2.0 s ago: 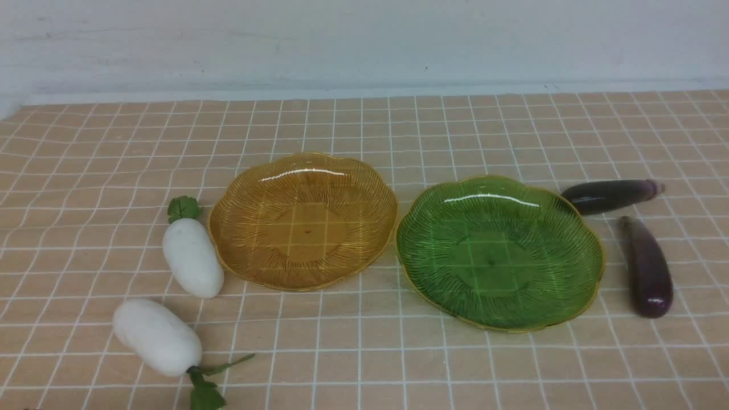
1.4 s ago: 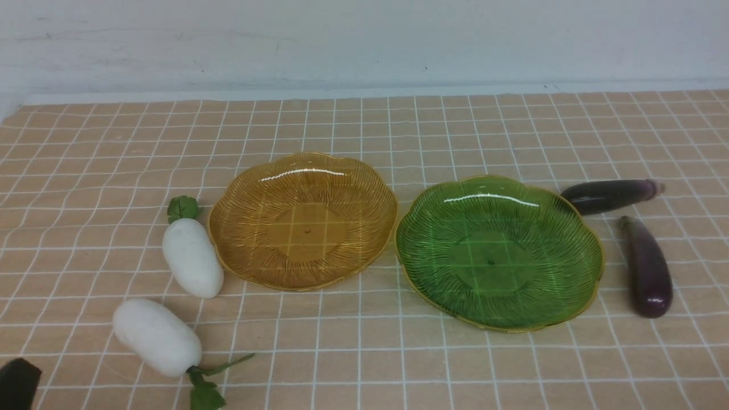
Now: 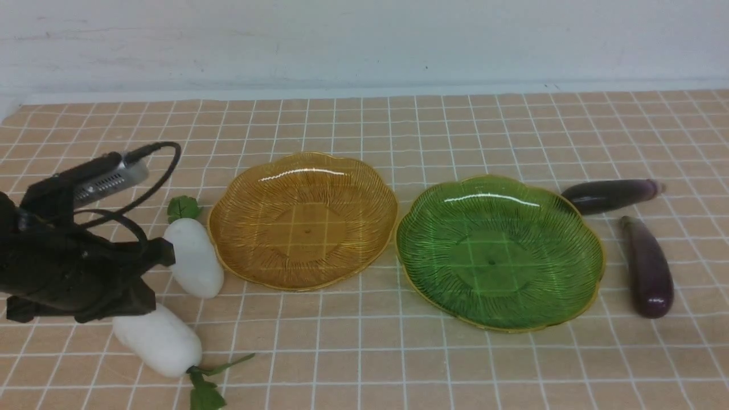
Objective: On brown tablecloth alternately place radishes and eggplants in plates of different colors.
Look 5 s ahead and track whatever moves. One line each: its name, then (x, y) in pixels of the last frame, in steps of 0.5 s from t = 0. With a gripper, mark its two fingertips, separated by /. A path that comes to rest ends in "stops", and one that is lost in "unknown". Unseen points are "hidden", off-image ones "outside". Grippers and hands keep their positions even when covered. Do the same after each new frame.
white radish with long leaves: (163, 343) (163, 343) (162, 339) (179, 288) (281, 204) (307, 207) (301, 208) (295, 210) (296, 210) (302, 209) (306, 208)
white radish with short leaves: (191, 252) (191, 252) (191, 252) (191, 252) (191, 252) (191, 252) (191, 252) (187, 249) (173, 228) (221, 201) (261, 203)
robot's left gripper: (156, 318)/(156, 318) (126, 307)/(166, 292) (130, 353)/(187, 321) (160, 270)/(195, 259) (270, 185)/(310, 175) (200, 172)/(217, 166) (166, 216)/(181, 212) (159, 241)/(204, 228) (151, 235)/(176, 230) (250, 149)/(273, 148) (235, 161)/(274, 162)

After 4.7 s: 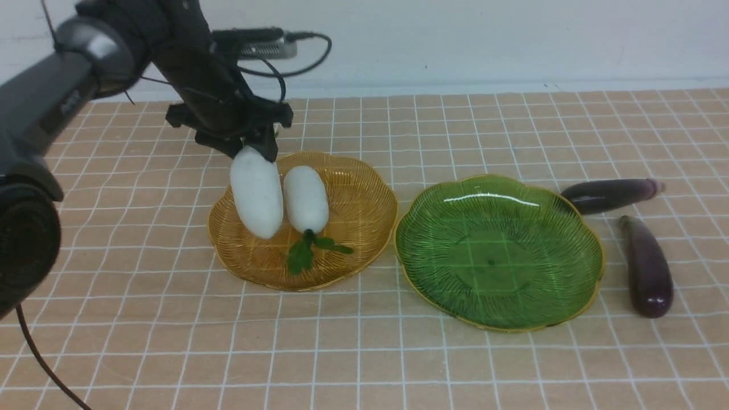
white radish with short leaves: (256, 189) (263, 213) (268, 227) stops
purple eggplant: (647, 269) (647, 269) (647, 269) (645, 256) (607, 211) (475, 244) (456, 244) stops
dark purple eggplant: (609, 196) (609, 196) (609, 196) (609, 196) (609, 196) (609, 196) (609, 196) (613, 196) (626, 158) (605, 148) (524, 268)
robot's left gripper: (248, 169)/(278, 169) (238, 109)/(245, 109) (189, 14)/(189, 14) (143, 141)/(143, 141) (102, 148)/(102, 148) stops
robot's right gripper: outside outside (670, 210)/(719, 214) (621, 250)/(668, 258) (584, 170)/(607, 177) (484, 177)/(526, 197) (617, 159)/(660, 194) (609, 192)/(636, 219) (662, 65)/(689, 80) (547, 185)/(575, 192) (516, 205)/(566, 213)

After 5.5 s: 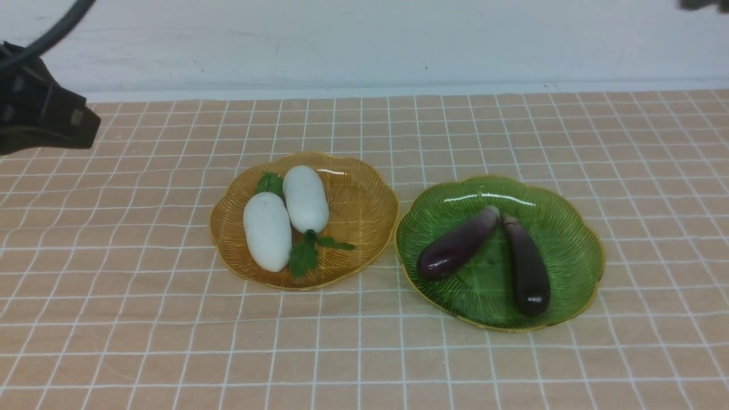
robot's left gripper: (90, 127)/(90, 127) (101, 123)/(101, 123) (45, 187)/(45, 187) outside outside (17, 401)/(17, 401) outside stops
robot's right gripper: (643, 14)/(689, 19) outside outside outside outside outside outside outside outside outside outside

